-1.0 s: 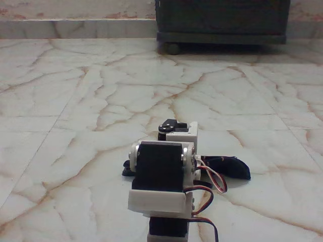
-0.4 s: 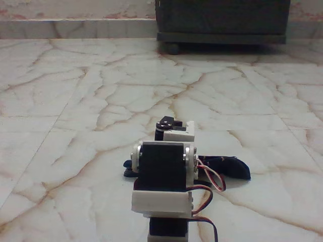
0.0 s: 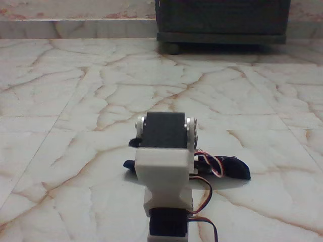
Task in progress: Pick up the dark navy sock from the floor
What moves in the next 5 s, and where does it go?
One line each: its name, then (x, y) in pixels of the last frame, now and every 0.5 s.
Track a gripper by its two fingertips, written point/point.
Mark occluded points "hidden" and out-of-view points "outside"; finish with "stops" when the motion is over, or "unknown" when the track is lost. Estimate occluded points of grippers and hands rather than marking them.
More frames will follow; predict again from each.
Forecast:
dark navy sock: (188, 165) (188, 165) (188, 165) (188, 165) (188, 165) (188, 165) (188, 164) (187, 162) (187, 161) (191, 159) (194, 143)
gripper: (186, 127)/(186, 127) (186, 122)/(186, 122) (192, 121)/(191, 120) (194, 153)/(195, 148) (199, 179)/(200, 174) (199, 188)/(201, 184) (202, 184)/(203, 183) (201, 172)/(201, 172) (200, 169)/(200, 169) (201, 163)/(201, 163) (199, 127)/(199, 127)

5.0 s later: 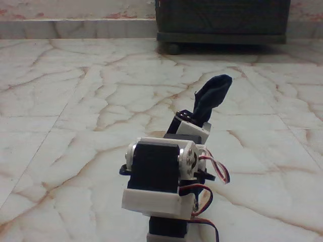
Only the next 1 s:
dark navy sock: (194, 143) (193, 134) (188, 135)
gripper: (199, 127)/(199, 127) (193, 117)/(193, 117) (188, 120)/(188, 120)

